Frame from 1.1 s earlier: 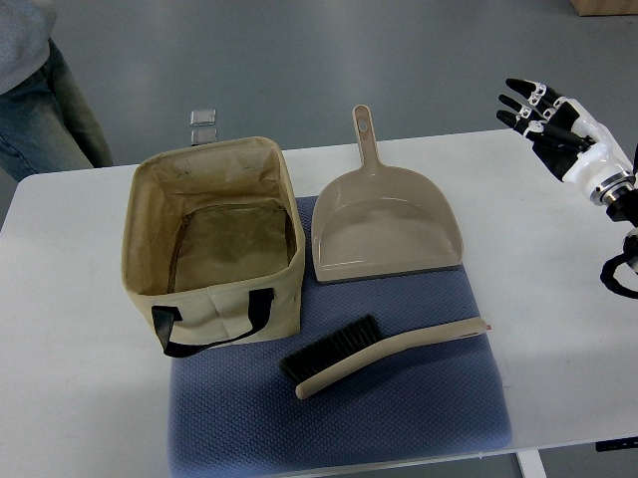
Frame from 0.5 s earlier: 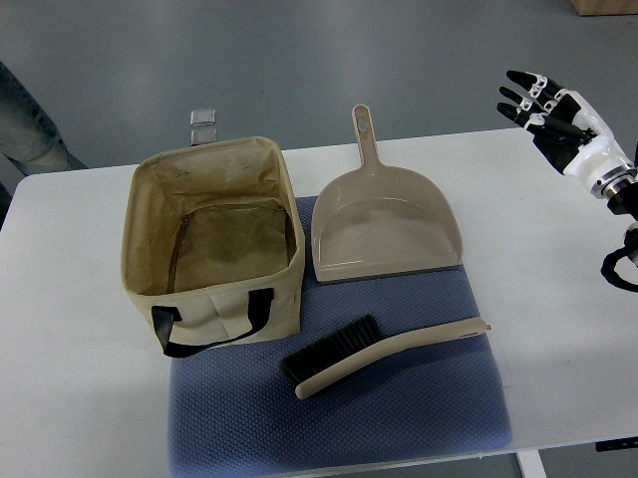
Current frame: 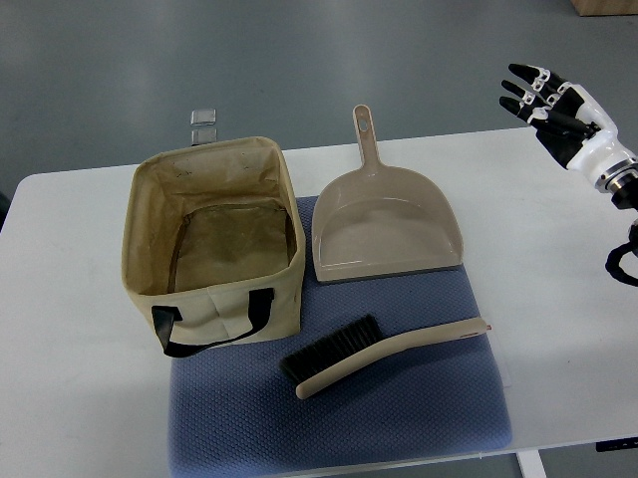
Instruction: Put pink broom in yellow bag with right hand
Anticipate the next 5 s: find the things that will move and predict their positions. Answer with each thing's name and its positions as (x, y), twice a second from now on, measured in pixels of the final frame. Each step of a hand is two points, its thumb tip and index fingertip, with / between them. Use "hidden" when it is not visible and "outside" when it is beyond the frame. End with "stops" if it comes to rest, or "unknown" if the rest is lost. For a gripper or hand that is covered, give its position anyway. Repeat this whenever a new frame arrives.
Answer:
pink hand broom with black bristles: (375, 353) (375, 353) (375, 353) (375, 353) (374, 353) (373, 353) (373, 354) (372, 353) (386, 298) (377, 214) (315, 140)
white and black robot hand: (529, 118)/(509, 68) (537, 117)/(517, 63) (496, 150)/(476, 88) (425, 259)/(385, 186) (421, 297)/(383, 244) (419, 331)/(384, 297) (418, 352)/(386, 329) (414, 350)/(387, 332) (428, 290)/(406, 275) (423, 198)/(403, 185) (366, 118)/(344, 104)

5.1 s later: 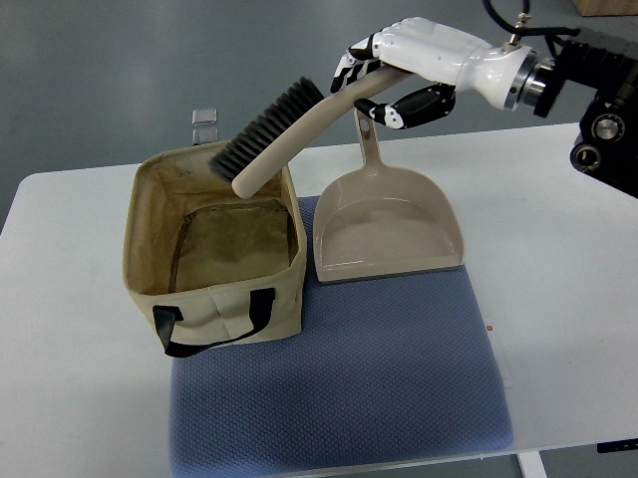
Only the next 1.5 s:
pink hand broom with black bristles: (303, 125) (286, 217) (260, 226) (244, 232)
white and black robot hand: (355, 103)/(333, 89) (323, 159)/(283, 106) (405, 95)/(408, 41) (455, 56)/(483, 2)

